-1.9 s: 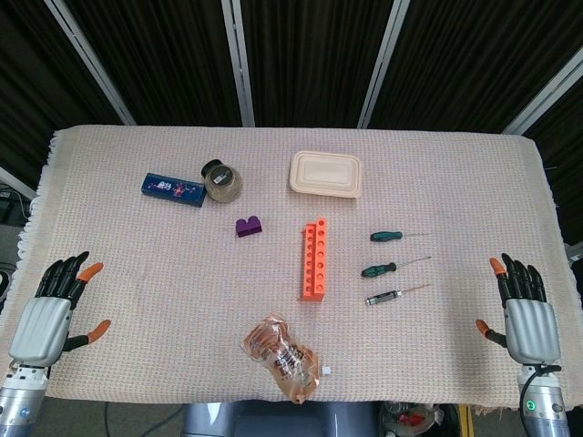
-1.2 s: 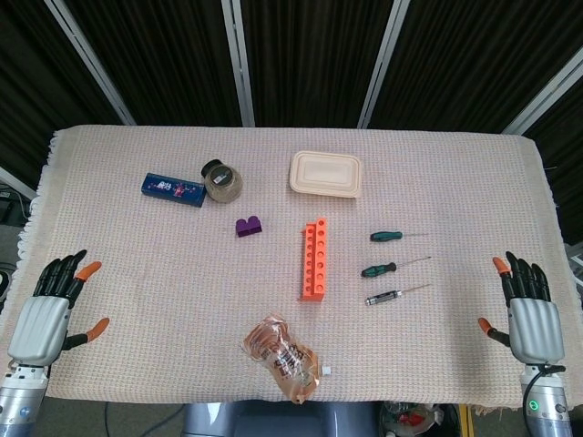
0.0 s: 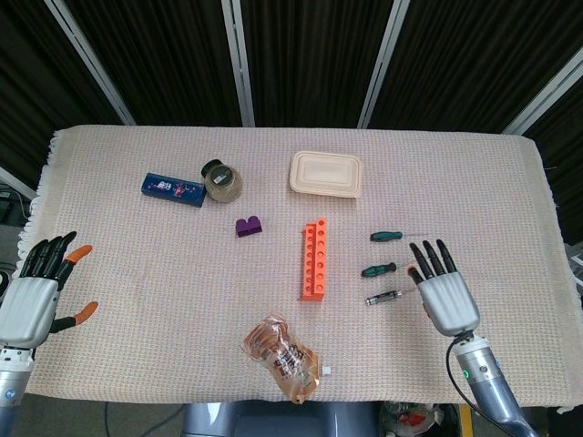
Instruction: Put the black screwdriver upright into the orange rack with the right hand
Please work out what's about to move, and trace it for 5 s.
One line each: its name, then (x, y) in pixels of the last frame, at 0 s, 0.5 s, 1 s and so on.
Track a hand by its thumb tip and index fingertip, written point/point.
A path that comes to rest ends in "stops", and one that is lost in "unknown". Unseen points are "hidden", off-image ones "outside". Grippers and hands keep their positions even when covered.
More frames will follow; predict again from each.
black screwdriver: (390, 296) (390, 296) (390, 296) (390, 296) (390, 296) (390, 292) (382, 285) (367, 285) (357, 273) (344, 268) (334, 264)
left robot hand: (97, 303)/(91, 247) (94, 299)/(88, 242) (93, 296)/(87, 241) (94, 295)/(88, 239) (94, 294)/(88, 239) (95, 295)/(88, 239) (98, 296)/(92, 239) (103, 300)/(99, 244) (108, 306)/(108, 250) (107, 304)/(106, 249) (105, 302)/(103, 247)
right robot hand: (424, 304)/(409, 270) (382, 299)/(373, 275) (372, 300)/(365, 281) (372, 301)/(365, 286) (372, 303)/(366, 291) (372, 302)/(367, 292) (372, 295)/(366, 282) (366, 291)/(365, 279) (359, 279)/(361, 264) (347, 272)/(347, 258) (336, 269)/(337, 255)

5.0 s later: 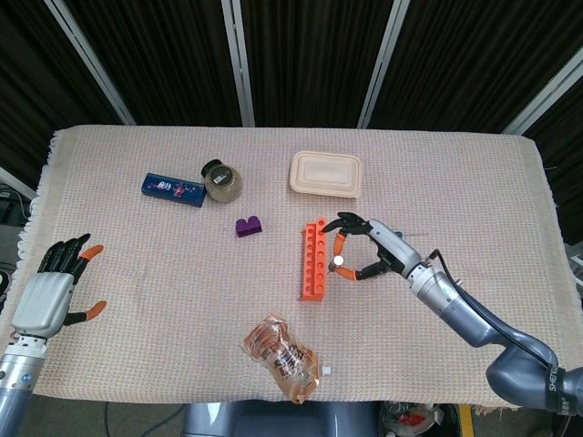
black screwdriver: (334, 264) (329, 265) (325, 263) (322, 265) (322, 262) (314, 267) (315, 263) (318, 261) (318, 263) (327, 265) (324, 268)
right robot hand: (336, 269)/(337, 255) (329, 270)/(330, 256) (326, 269)/(326, 255) (323, 271)/(323, 257) (322, 268)/(321, 254) (314, 271)/(313, 256) (315, 268)/(315, 253) (317, 267)/(317, 252) (318, 269)/(319, 254) (327, 268)/(328, 254) (324, 272)/(326, 258)

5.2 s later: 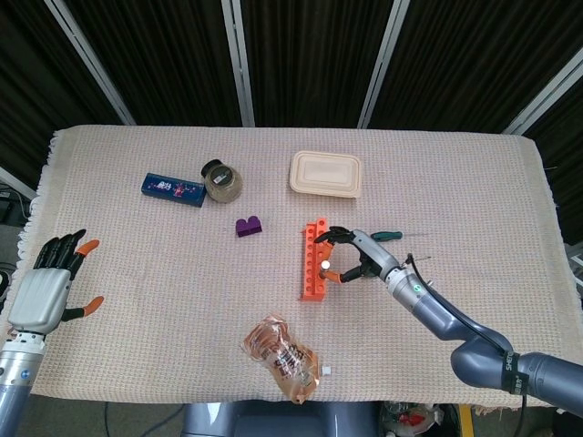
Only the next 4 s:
right robot hand: (323, 273)/(325, 259) (320, 275)/(321, 260) (318, 276)/(319, 261) (317, 274)/(317, 259) (318, 272)/(318, 258) (319, 272)/(319, 258) (319, 276)/(319, 261) (320, 274)/(318, 255) (322, 272)/(315, 243)

